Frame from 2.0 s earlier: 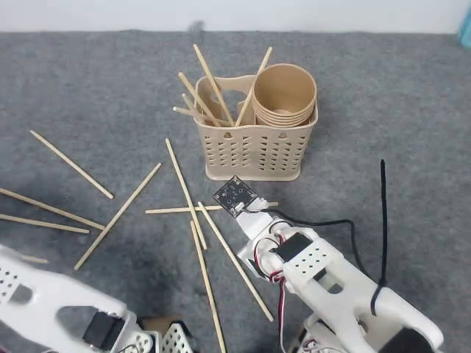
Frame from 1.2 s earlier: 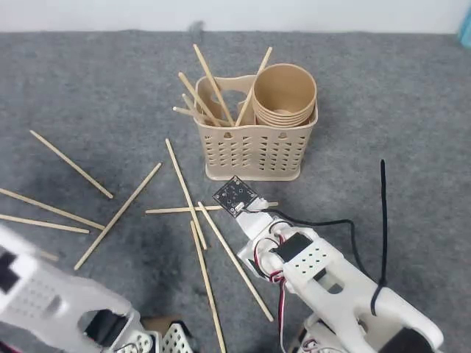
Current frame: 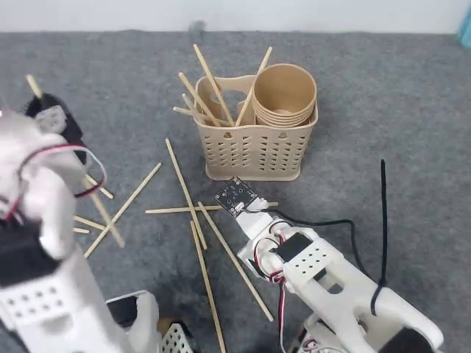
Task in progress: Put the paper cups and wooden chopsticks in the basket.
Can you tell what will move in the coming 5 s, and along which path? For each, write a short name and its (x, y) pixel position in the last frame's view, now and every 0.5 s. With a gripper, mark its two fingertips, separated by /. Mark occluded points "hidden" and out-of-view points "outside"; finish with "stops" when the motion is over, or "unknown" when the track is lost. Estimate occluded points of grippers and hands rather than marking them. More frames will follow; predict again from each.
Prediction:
wooden chopstick: (76, 161) (65, 107) (124, 94) (183, 81) (208, 82) (210, 92) (211, 96) stops
left gripper: (35, 97)/(44, 93) (10, 73)/(19, 67) (81, 51)/(90, 48) (153, 30)/(161, 28) (182, 32)/(199, 30) (181, 50)/(214, 46) (124, 73)/(168, 62) (35, 104)/(67, 86) outside outside outside

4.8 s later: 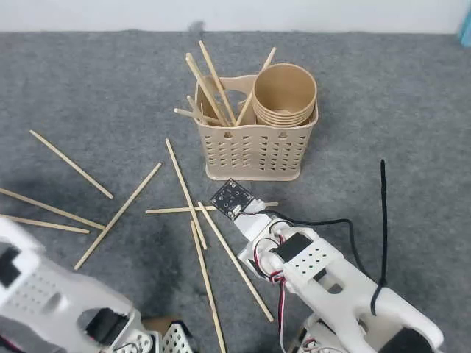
wooden chopstick: (40, 224) (40, 224) (40, 224) (35, 246) (33, 249) (18, 246) hidden (79, 185) (89, 102) (156, 38) (198, 45)
left gripper: outside outside outside outside outside outside outside (43, 132)/(52, 128) (32, 57)/(42, 53) (94, 3)/(104, 1) (150, 14)/(167, 15)

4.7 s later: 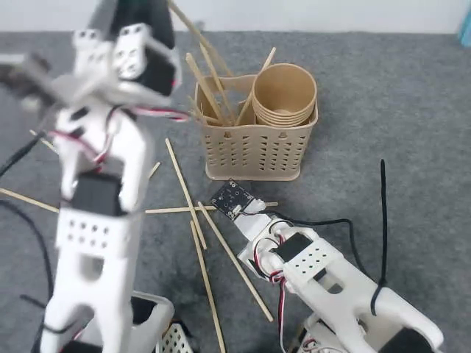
wooden chopstick: (196, 33) (200, 53) (204, 72) (208, 88) stops
wooden chopstick: (48, 207) (48, 207) (48, 207) (48, 207) (48, 207) (48, 207) (48, 207) (48, 207) (48, 207) (45, 213) (39, 228)
left gripper: (140, 0)/(150, 0) (156, 24)/(177, 24) (173, 47)/(205, 48) (165, 74)/(202, 73) (62, 114)/(76, 102) outside outside outside outside outside outside

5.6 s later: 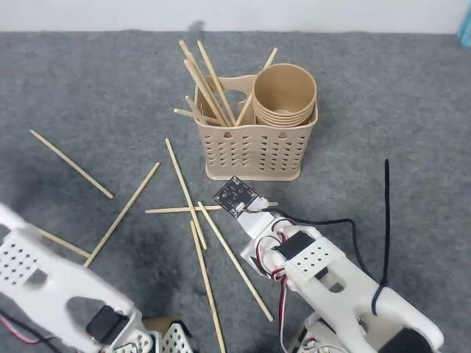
wooden chopstick: (38, 231) (38, 231) hidden hidden hidden (58, 121) (116, 44) (200, 51) (207, 78) (209, 85) (210, 91)
left gripper: outside outside outside outside outside (10, 80)/(21, 73) (69, 11)/(80, 7) (159, 14)/(169, 14) (177, 46)/(194, 46) (167, 72)/(203, 75) (158, 97)/(213, 104)

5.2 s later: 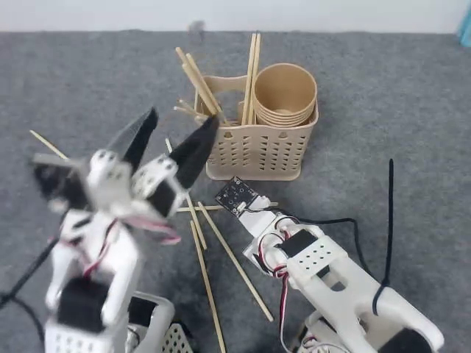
wooden chopstick: (235, 261) (235, 261) (235, 261) (235, 261) (235, 261) (236, 260) (236, 257) (241, 252) (250, 246) hidden hidden
left gripper: (154, 107)/(216, 115) (119, 156)/(169, 158) (83, 204)/(122, 201) (55, 243)/(85, 235) (51, 240)/(79, 231) (39, 237)/(65, 225) (42, 238)/(69, 227) stops
right gripper: (248, 249)/(263, 234) (241, 244)/(256, 229) (235, 239)/(250, 224) (222, 229)/(237, 214) (200, 229)/(216, 214) (203, 227)/(217, 214) (209, 220)/(219, 212) (210, 211)/(218, 206) (209, 201)/(216, 197) (211, 191)/(218, 186) (247, 146)/(257, 141)

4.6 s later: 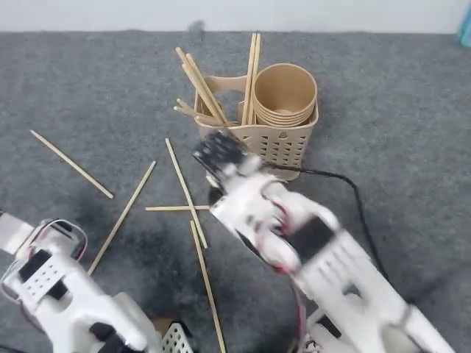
wooden chopstick: hidden (274, 153) (267, 104) (249, 66) (237, 75) (239, 91) (244, 94) stops
left gripper: (43, 239)/(70, 228) (43, 239)/(70, 228) (43, 239)/(70, 228) (43, 239)/(70, 228) (43, 239)/(70, 228) (43, 239)/(70, 228) (43, 239)/(70, 228) (43, 239)/(70, 228) (43, 239)/(70, 228) (37, 240)/(64, 228) (23, 242)/(48, 228)
right gripper: (213, 189)/(219, 184) (255, 135)/(266, 130) (278, 60)/(290, 55) (257, 9)/(267, 7) (241, 19)/(249, 19) (239, 47)/(249, 45) (236, 42)/(251, 38) (238, 111)/(256, 103) (215, 199)/(233, 185) (179, 192)/(197, 177) (149, 174)/(165, 161)

